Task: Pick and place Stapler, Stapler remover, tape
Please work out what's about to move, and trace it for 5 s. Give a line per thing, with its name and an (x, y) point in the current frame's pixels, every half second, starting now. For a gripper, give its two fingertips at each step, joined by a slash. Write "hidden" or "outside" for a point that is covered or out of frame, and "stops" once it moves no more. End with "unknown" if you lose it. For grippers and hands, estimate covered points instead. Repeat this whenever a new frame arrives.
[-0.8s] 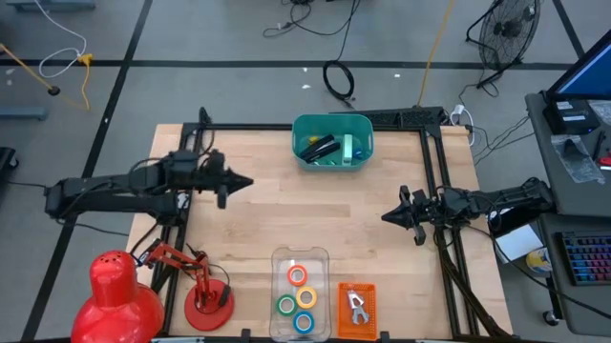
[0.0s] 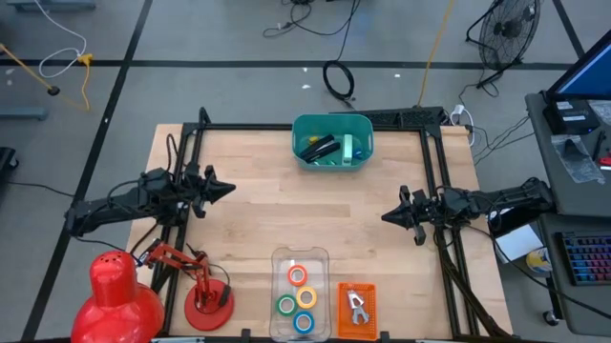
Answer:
robot's left gripper: (237, 188)/(237, 189) (239, 191)/(239, 191) (240, 188)/(240, 188) (240, 200)/(240, 200) (245, 205)/(245, 206) (243, 196)/(243, 197) (235, 194)/(235, 195) (238, 198)/(238, 198) stops

